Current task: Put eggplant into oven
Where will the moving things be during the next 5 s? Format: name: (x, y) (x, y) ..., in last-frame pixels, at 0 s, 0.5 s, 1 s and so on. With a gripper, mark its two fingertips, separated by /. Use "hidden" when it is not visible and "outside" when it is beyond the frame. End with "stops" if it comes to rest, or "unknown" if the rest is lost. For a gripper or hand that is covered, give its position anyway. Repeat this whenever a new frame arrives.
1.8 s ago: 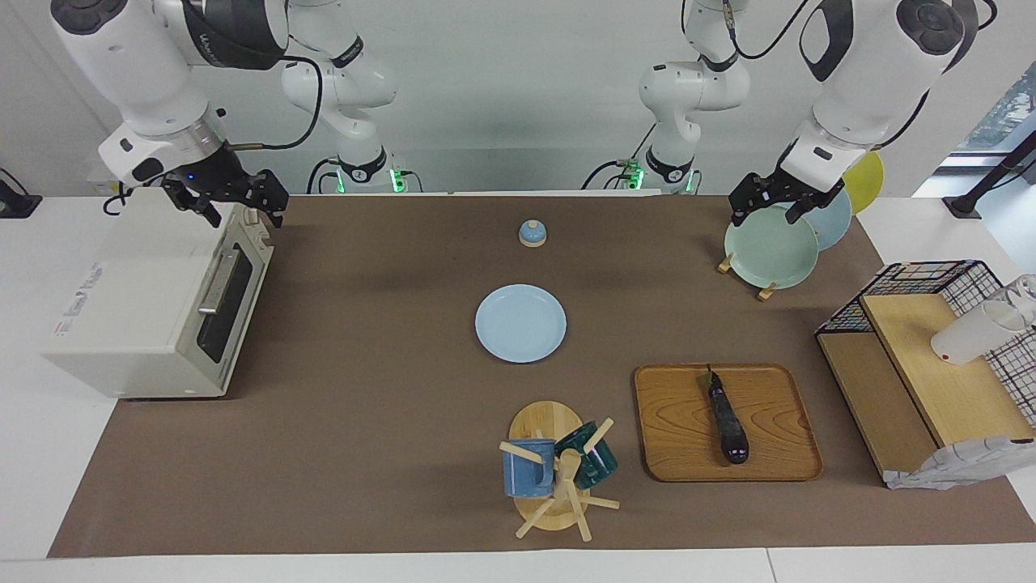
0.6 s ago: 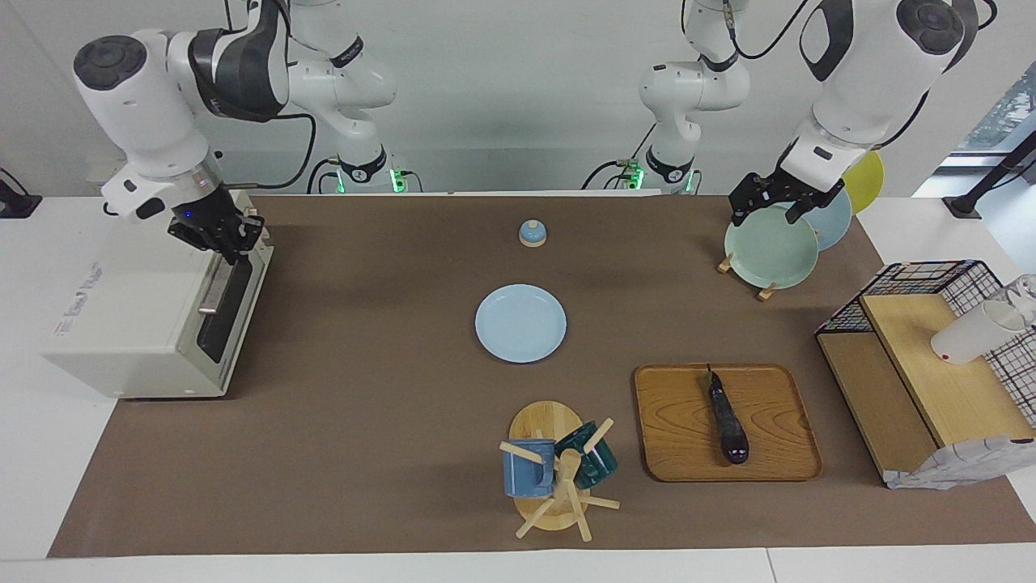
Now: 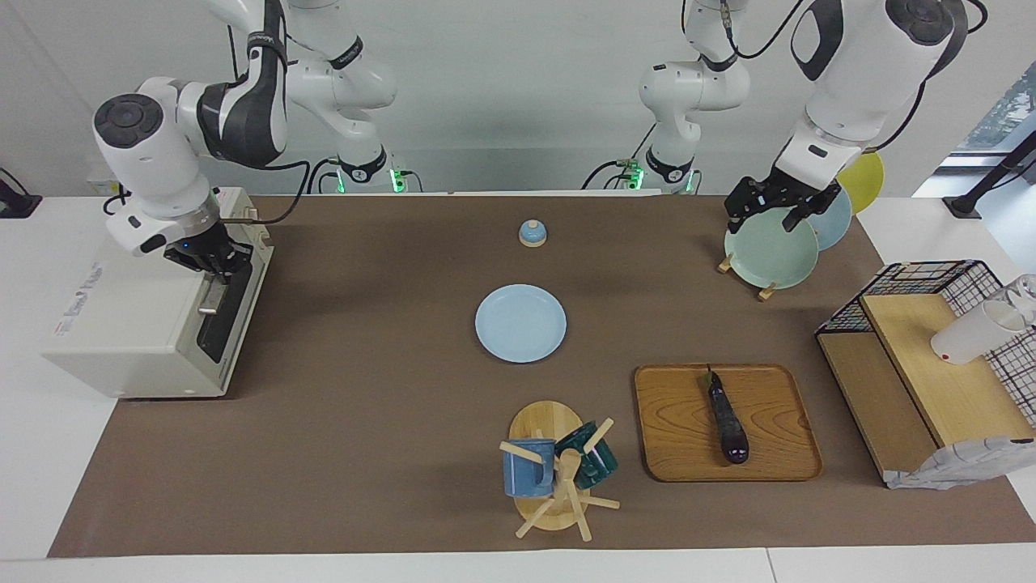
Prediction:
dark purple eggplant: (728, 421) (728, 421) (728, 421) (728, 421) (723, 422) (716, 399) (645, 342) (568, 309) (532, 305) (524, 310) (524, 311)
oven door with glass window: (231, 303) (237, 309) (249, 318) (266, 325) (277, 326) stops
robot's left gripper: (735, 232)/(786, 229) (719, 334)/(765, 330) (704, 405)/(748, 406) (699, 406)/(743, 411) (708, 410)/(733, 414) (714, 400)/(728, 402) (641, 323)/(655, 323) (543, 302)/(556, 301) (517, 303)/(529, 303) (510, 306)/(537, 306) (589, 315)/(632, 313)
robot's right gripper: (225, 280)/(225, 280) (232, 282)/(233, 282) (291, 308)/(292, 308) (313, 329)/(314, 329) (327, 342)/(327, 342) (347, 331)/(347, 331) (288, 259)/(313, 261) (232, 231)/(288, 235) (211, 234)/(270, 235) (226, 233)/(286, 232) (226, 232)/(286, 231)

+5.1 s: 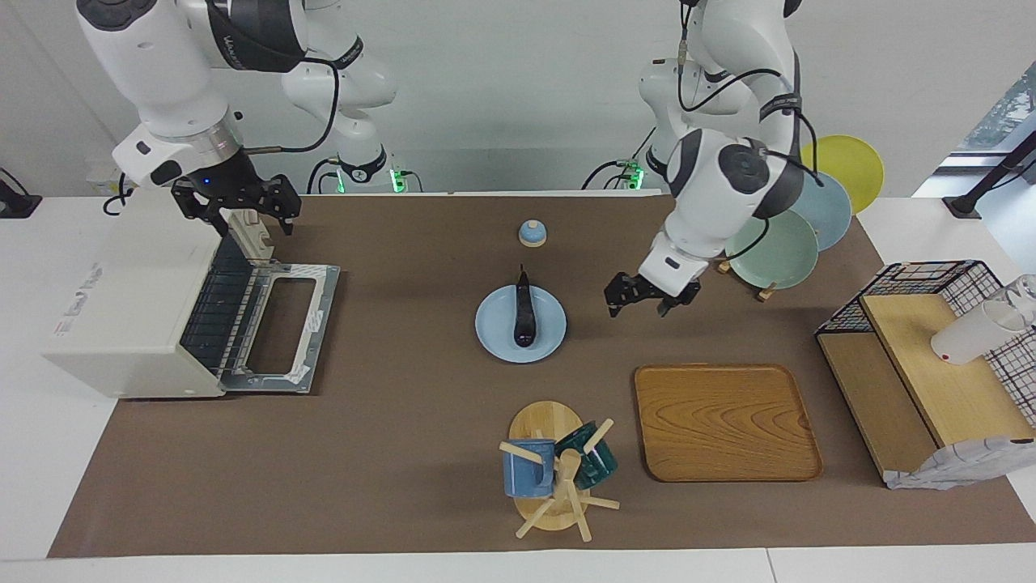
dark purple eggplant: (524, 311) (524, 311) (524, 311) (524, 311) (524, 311) (524, 310) (507, 307) (424, 313) (313, 309) (228, 321) (225, 318)
light blue plate: (521, 322) (521, 322) (521, 322) (521, 322) (521, 322) (521, 321) (507, 315) (432, 317) (318, 311) (240, 317) (234, 319)
robot's left gripper: (615, 316)/(659, 314) (713, 293)/(761, 291) (736, 245)/(786, 244) (737, 228)/(788, 227) (748, 221)/(801, 218) (752, 225)/(804, 222) stops
robot's right gripper: (226, 232)/(286, 231) (324, 233)/(382, 230) (532, 283)/(579, 282) (551, 306)/(594, 305) (550, 321)/(579, 319) (553, 318)/(569, 316) (551, 312)/(554, 312) (484, 318)/(485, 318) (360, 299)/(361, 299) (283, 306)/(284, 306) (277, 309)/(288, 308)

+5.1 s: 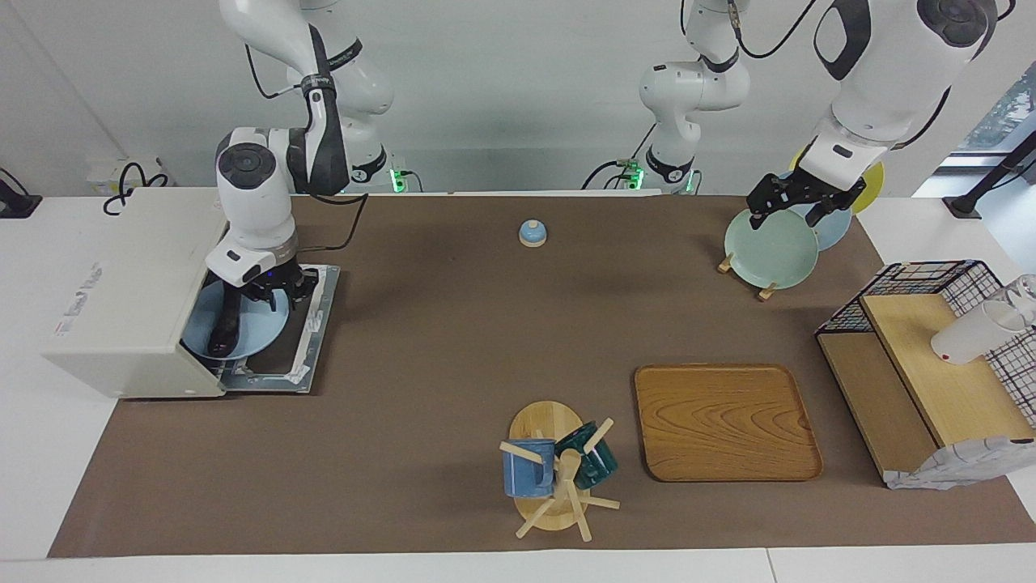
light blue plate: (235, 319) (236, 317) (235, 317) (234, 316) (217, 316) (193, 316) stops
oven door with glass window: (280, 327) (280, 327) (279, 327) (279, 327) (262, 321) (237, 309) (231, 303) stops
robot's right gripper: (275, 308)/(293, 307) (327, 318)/(330, 318) (337, 335)/(338, 335) (331, 335)/(331, 335) (308, 323)/(308, 323) (234, 297)/(235, 297) (215, 265)/(243, 262) (218, 251)/(279, 244) (236, 232)/(297, 229) (236, 231)/(296, 227) (228, 225)/(287, 223)

